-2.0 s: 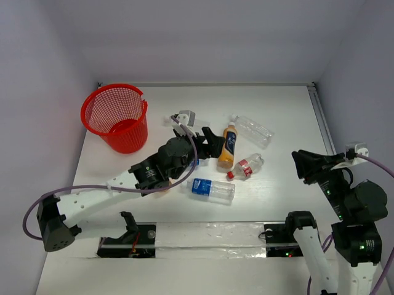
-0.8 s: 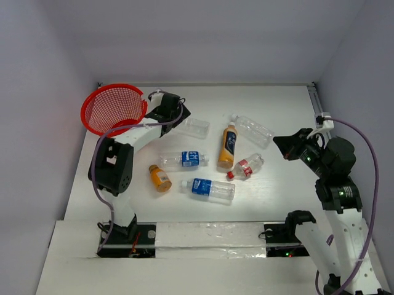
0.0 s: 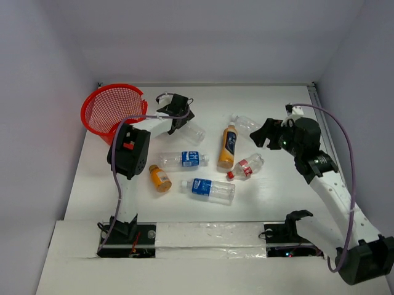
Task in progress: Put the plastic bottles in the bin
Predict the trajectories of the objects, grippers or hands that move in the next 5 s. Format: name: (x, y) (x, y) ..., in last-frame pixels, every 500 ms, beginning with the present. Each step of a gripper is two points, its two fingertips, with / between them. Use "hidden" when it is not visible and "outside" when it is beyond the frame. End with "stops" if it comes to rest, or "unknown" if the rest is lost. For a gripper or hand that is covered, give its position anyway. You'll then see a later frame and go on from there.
clear unlabelled bottle with white cap: (186, 128) (185, 129) (190, 104) (158, 70) (117, 79) (113, 104) (118, 118) stops
clear unlabelled bottle with blue-topped cap: (254, 130) (254, 130) (254, 130) (254, 130) (254, 129) (258, 119) (260, 94) (172, 89) (128, 80) (125, 108) (127, 112)
left gripper: (189, 120)/(176, 130) (189, 120)/(175, 130) (195, 93)/(181, 102) (163, 61)/(148, 70) (125, 63)/(104, 78) (115, 83)/(85, 92) (111, 68)/(75, 94) (117, 92)/(121, 101) (126, 141)/(127, 149) (137, 144)/(139, 151) (156, 146)/(157, 150)
right gripper: (251, 136)/(258, 145) (250, 124)/(261, 125) (243, 122)/(255, 119) (239, 126)/(253, 120) (240, 125)/(253, 120) (245, 113)/(259, 109) (249, 92)/(262, 91) (164, 83)/(175, 81) (122, 72)/(132, 73) (125, 88)/(135, 89) (176, 111)/(182, 111)

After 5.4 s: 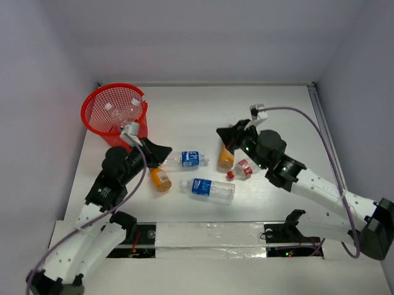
tall orange bottle with dark label: (228, 146) (228, 146) (228, 146) (228, 139) (188, 100) (135, 90) (117, 101) (123, 113) hidden (112, 120) (112, 118)
clear bottle with blue label: (209, 189) (209, 189) (209, 189) (209, 189) (209, 189) (210, 190) (210, 188) (210, 177) (190, 151) (138, 109) (126, 110)
left gripper: (171, 147)/(172, 150) (214, 122)/(223, 141) (221, 134)/(236, 138) (221, 130)/(238, 131) (187, 85)/(184, 94) (137, 73)/(123, 87) (120, 81)/(101, 95) (128, 78)/(94, 92) (123, 64)/(81, 83) (120, 75)/(118, 101) (132, 93)/(135, 111)
right gripper: (217, 130)/(219, 129) (246, 160)/(248, 158) (247, 168)/(252, 165) (236, 176)/(242, 173) (218, 190)/(218, 174) (205, 198)/(203, 178) (201, 196)/(202, 179) (202, 183)/(209, 170) (179, 154)/(193, 143) (134, 113)/(146, 103) (115, 103)/(129, 102)

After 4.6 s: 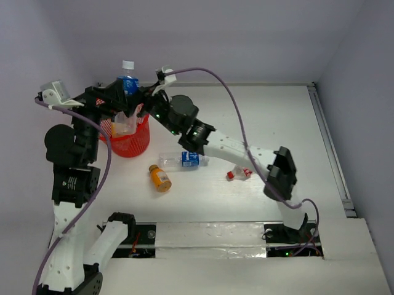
red mesh bin: (118, 122) (119, 124) (122, 126) stops
clear unlabelled bottle with blue-topped cap: (130, 121) hidden hidden (138, 137) stops
tall orange bottle with dark label: (112, 120) (111, 118) hidden (115, 135) (115, 135) (115, 135) (115, 135) (115, 135) hidden hidden (115, 135)
clear bottle with blue label: (127, 100) (126, 113) (128, 121) (129, 124) (129, 125) (129, 125) (129, 125) (129, 125) hidden hidden (129, 125)
small bottle with red label and cap: (246, 167) (246, 167) (246, 167) (246, 167) (246, 167) (246, 167) (245, 164) (235, 138) (164, 95) (132, 105) (115, 112)
left gripper: (120, 79)/(127, 106) (135, 96)/(137, 112) (137, 98)/(139, 114) (151, 104)/(150, 120) (181, 126)/(188, 141) (238, 146)/(242, 163) (244, 156)/(256, 167) (236, 125)/(248, 136) (156, 80)/(174, 81) (133, 90)/(129, 96) (120, 96)/(103, 104)
right gripper: (124, 104)/(135, 95) (113, 102)/(128, 103) (110, 98)/(128, 104) (144, 114)/(150, 110) (222, 149)/(225, 146) (273, 154)/(276, 152) (277, 155)/(280, 153) (248, 160)/(251, 156) (192, 173)/(206, 179) (170, 183)/(184, 180) (159, 188)/(171, 179)

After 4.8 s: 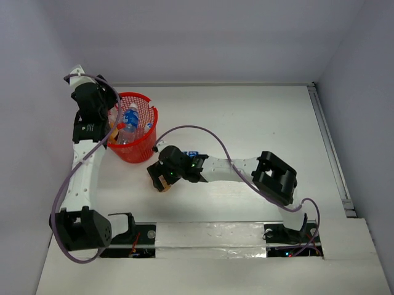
small orange juice bottle: (160, 178) (160, 174) (154, 156) (140, 128) (132, 121) (137, 120) (144, 116) stops
clear bottle with blue and white label: (183, 159) (183, 159) (183, 159) (183, 159) (183, 159) (183, 159) (183, 159) (182, 160) (186, 166) (181, 140) (151, 94)
left gripper: (118, 96)/(102, 106) (124, 95)/(105, 102) (127, 90)/(94, 95) (113, 77)/(74, 91) (94, 79)/(90, 88) (89, 90)/(111, 88) (93, 93)/(116, 91) (95, 93)/(119, 91) (114, 94)/(128, 94) (131, 96)/(137, 96) (128, 95)/(133, 95)
right gripper: (157, 188)/(171, 181) (161, 187)/(171, 176) (156, 171)/(166, 157) (138, 141)/(151, 128) (125, 126)/(139, 116) (144, 126)/(153, 122) (175, 150)/(172, 140) (179, 171)/(169, 155) (178, 177)/(174, 160) (169, 146)/(181, 130) (139, 85)/(153, 85)

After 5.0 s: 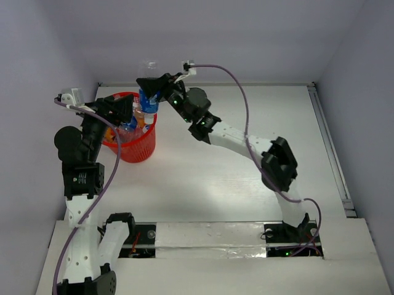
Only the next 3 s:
clear bottle with blue and white label: (149, 92) (132, 95) (128, 114) (128, 122) (129, 124) stops
left gripper: (128, 95)/(133, 95) (128, 95)/(134, 95) (128, 96)/(133, 96) (124, 95)/(131, 95) (109, 97)/(130, 95) (113, 97)/(137, 99) (132, 100)/(152, 108)
right gripper: (137, 81)/(151, 82) (119, 86)/(134, 86) (120, 108)/(133, 104) (121, 116)/(134, 111) (126, 110)/(137, 102) (180, 121)/(184, 117) (252, 132)/(265, 130)

